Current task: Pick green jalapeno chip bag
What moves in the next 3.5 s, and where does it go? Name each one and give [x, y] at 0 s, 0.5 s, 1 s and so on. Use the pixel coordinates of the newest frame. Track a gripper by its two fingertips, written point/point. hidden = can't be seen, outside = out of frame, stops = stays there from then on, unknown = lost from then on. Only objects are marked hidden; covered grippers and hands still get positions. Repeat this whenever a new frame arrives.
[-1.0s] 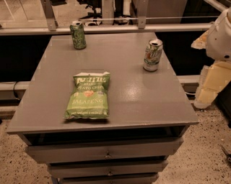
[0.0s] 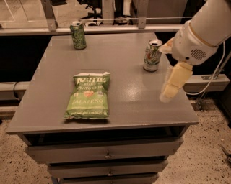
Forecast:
green jalapeno chip bag: [89, 96] [89, 96] [89, 96] [89, 96] [89, 96] [87, 98] [92, 90] [96, 82]
robot gripper: [164, 100]/[160, 50] [135, 98]/[133, 53] [111, 98]/[111, 56] [97, 106]/[99, 65] [88, 110]/[92, 73] [86, 101]/[90, 80] [90, 87]/[93, 76] [94, 76]/[96, 70]

